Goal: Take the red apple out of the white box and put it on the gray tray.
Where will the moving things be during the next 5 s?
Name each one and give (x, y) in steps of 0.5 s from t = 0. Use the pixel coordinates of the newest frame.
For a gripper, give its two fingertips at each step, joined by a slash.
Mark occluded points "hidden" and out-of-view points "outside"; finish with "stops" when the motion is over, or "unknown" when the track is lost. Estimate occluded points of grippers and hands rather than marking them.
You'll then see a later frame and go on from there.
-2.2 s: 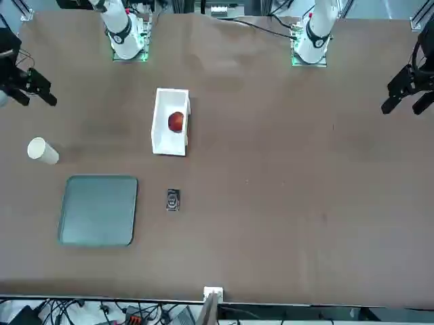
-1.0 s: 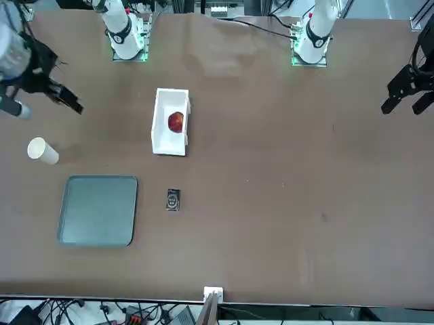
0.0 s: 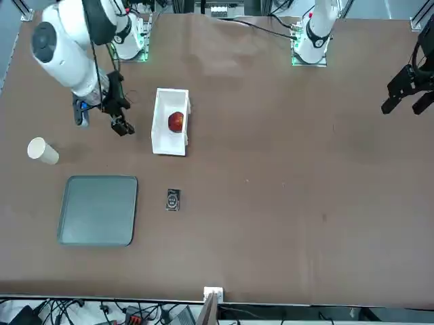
left gripper: (122, 135)/(133, 133) (139, 130)/(148, 129) (150, 130)/(159, 129) (157, 133)/(164, 131) (162, 132)/(169, 131) (163, 134)/(170, 131) (165, 134)/(171, 131) stops

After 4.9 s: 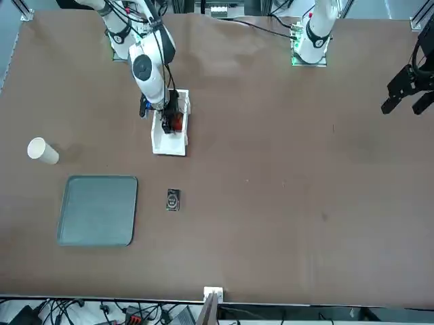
red apple: (176, 122) (176, 122) (176, 122) (176, 122) (176, 122) (176, 123) (176, 123) (177, 124) (176, 121) (159, 125) (128, 141)
left gripper: (167, 133)/(174, 129) (165, 134)/(171, 129) (164, 134)/(171, 130) (165, 134)/(172, 130) (166, 135)/(173, 130) (167, 135)/(174, 131) (167, 135)/(174, 131) (167, 135)/(174, 130) (165, 134)/(172, 126) (146, 141)/(155, 129) (115, 157)/(124, 141)

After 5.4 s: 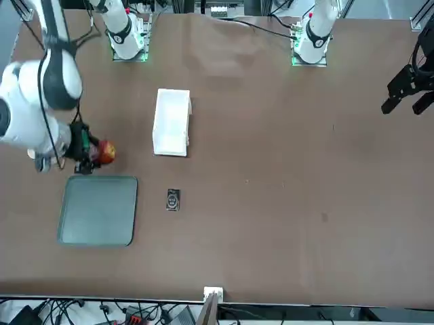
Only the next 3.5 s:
red apple: (104, 152) (127, 184) (127, 190) stops
left gripper: (92, 169)/(101, 150) (77, 200)/(91, 183) (76, 204)/(89, 189) (79, 204)/(92, 194) (74, 188)/(84, 184) (68, 171)/(77, 174) (43, 142)/(63, 143) (18, 113)/(49, 111)

